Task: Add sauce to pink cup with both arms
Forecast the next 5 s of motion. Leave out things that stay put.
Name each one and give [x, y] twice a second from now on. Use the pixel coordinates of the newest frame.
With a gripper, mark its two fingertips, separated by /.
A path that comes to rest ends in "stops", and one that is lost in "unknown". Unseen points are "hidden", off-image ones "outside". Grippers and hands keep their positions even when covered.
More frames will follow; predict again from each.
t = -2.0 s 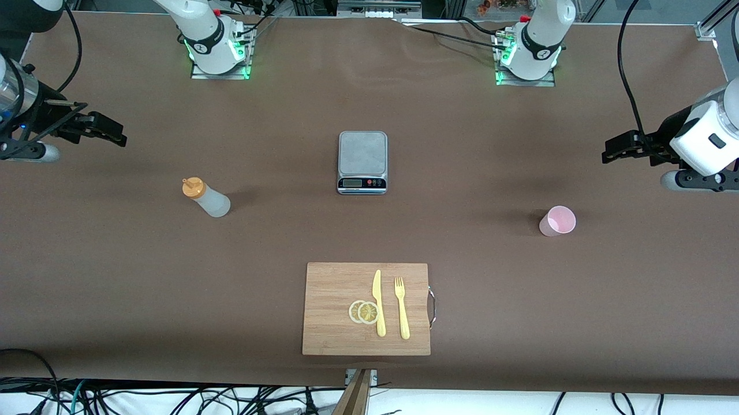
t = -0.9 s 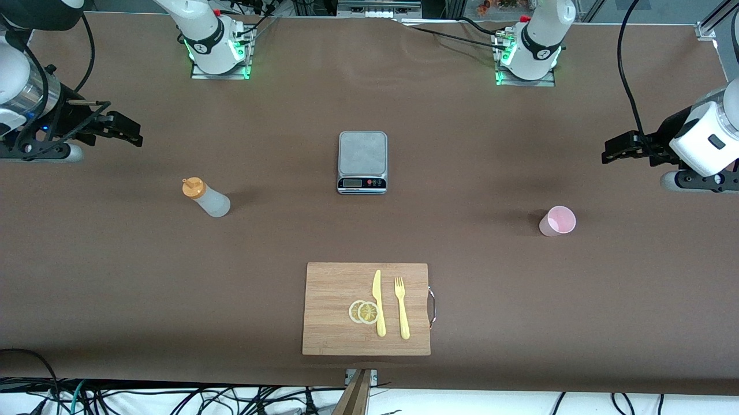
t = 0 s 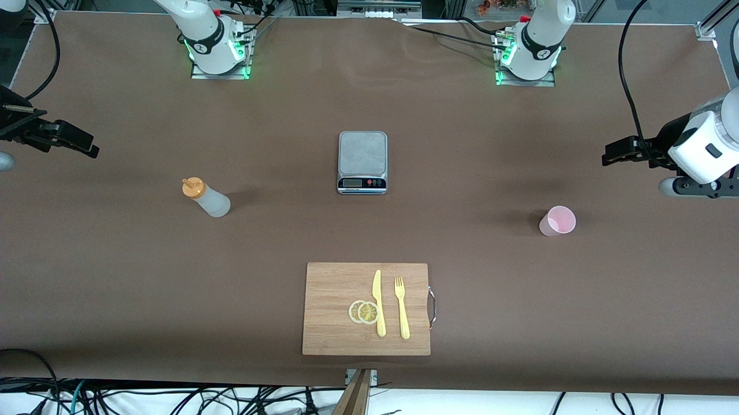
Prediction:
pink cup: [558, 221] [558, 221] [558, 221] [558, 221] [554, 221] [538, 219] [522, 217] [483, 202] [426, 177] [368, 153] [361, 151]
robot's left gripper: [605, 161]/[648, 162] [596, 177]/[633, 181] [582, 207]/[615, 209] [570, 218]/[600, 218] [562, 215]/[590, 215] [567, 216]/[573, 216] [551, 217]/[552, 217] [481, 201]/[482, 201] [408, 162]/[409, 162] [374, 147]/[375, 147] [372, 148]/[375, 148]
robot's right gripper: [50, 148]/[94, 154] [52, 149]/[96, 154] [52, 148]/[96, 154] [54, 143]/[98, 149] [58, 139]/[101, 145] stops

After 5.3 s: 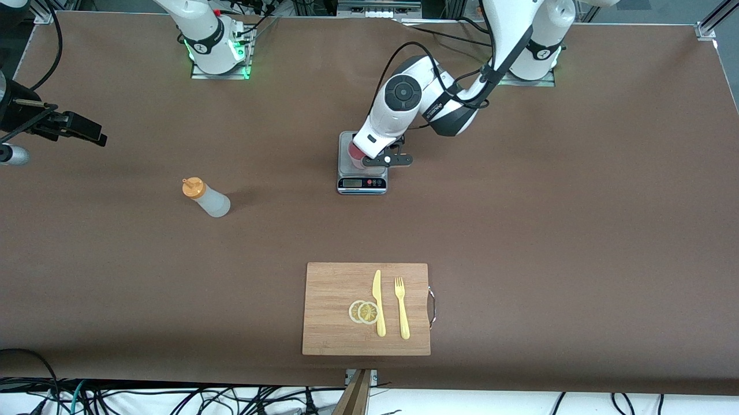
robot's left gripper: [367, 148]/[378, 148] [362, 149]/[395, 147] [433, 182]/[470, 182] [548, 196]/[588, 196] [612, 181]/[653, 177] [614, 165]/[655, 162] [609, 155]/[651, 154] stops
robot's right gripper: [58, 137]/[102, 142] [58, 137]/[102, 142] [59, 138]/[103, 143] [80, 142]/[122, 144] [84, 148]/[124, 136] [86, 167]/[109, 139] [114, 196]/[119, 160] [155, 211]/[153, 178] [188, 211]/[186, 182] [207, 210]/[204, 182] [217, 205]/[215, 185]

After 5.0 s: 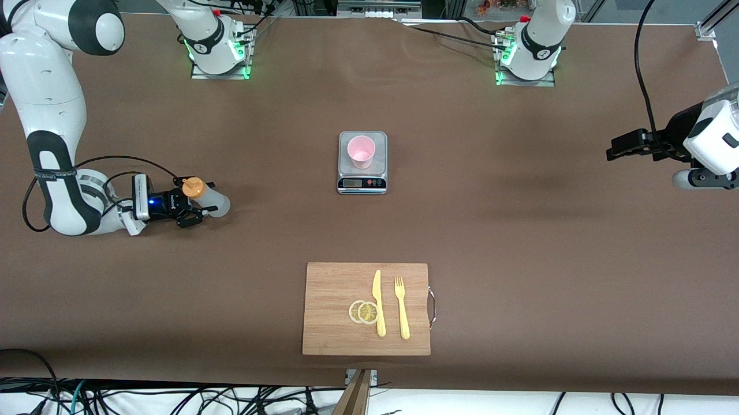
sauce bottle with orange cap: [207, 198] [210, 200] [215, 208] [229, 197] [256, 184] [283, 171] [304, 161] [310, 156] [315, 152] [316, 148] [313, 146]
robot's right gripper: [216, 207]/[213, 185] [220, 202]/[218, 191] [228, 211]/[226, 199] [245, 205]/[242, 194] [274, 192]/[270, 181] [299, 173]/[295, 162] [309, 165]/[306, 154] [309, 164]/[306, 154] [312, 162]/[310, 152] stops

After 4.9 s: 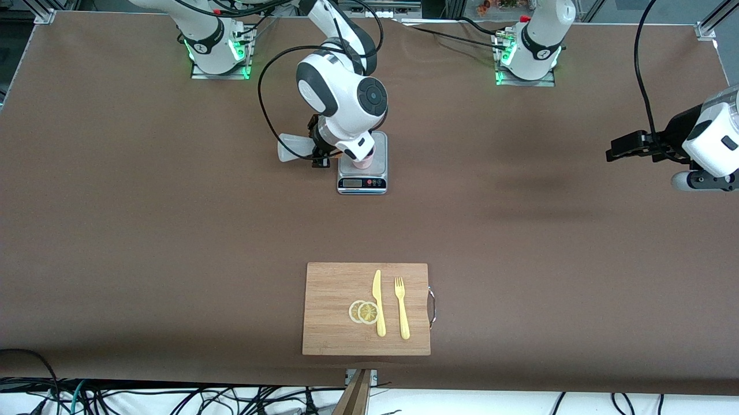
sauce bottle with orange cap: [313, 146] [313, 145] [314, 147] [309, 149] [299, 154] [289, 159] [265, 163] [235, 167] [213, 171] [211, 178] [210, 183]
robot's right gripper: [309, 158]/[308, 147] [310, 156]/[309, 146] [313, 156]/[312, 145] [314, 157]/[312, 146] [310, 157]/[308, 146] [292, 170]/[290, 158] [263, 175]/[259, 164] [237, 171]/[232, 161] [223, 172]/[219, 162] [222, 178]/[218, 170] [218, 191]/[210, 169]

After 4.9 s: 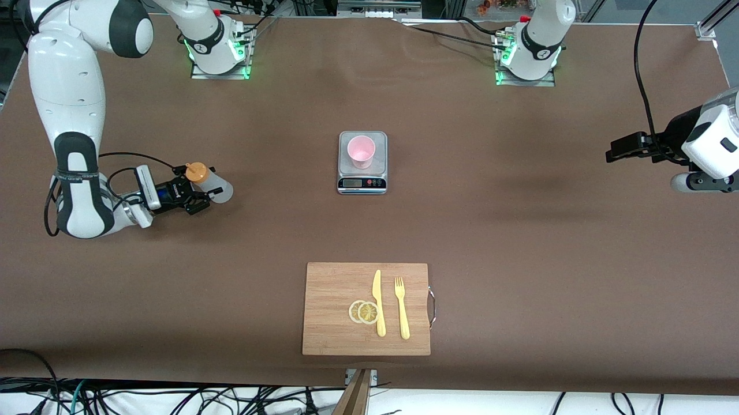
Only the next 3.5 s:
robot's right gripper: [222, 187]/[215, 169] [196, 193]/[188, 167] [154, 197]/[149, 167] [127, 200]/[122, 164] [132, 202]/[131, 171] [109, 187]/[129, 165] [76, 153]/[116, 142] [54, 136]/[100, 132]

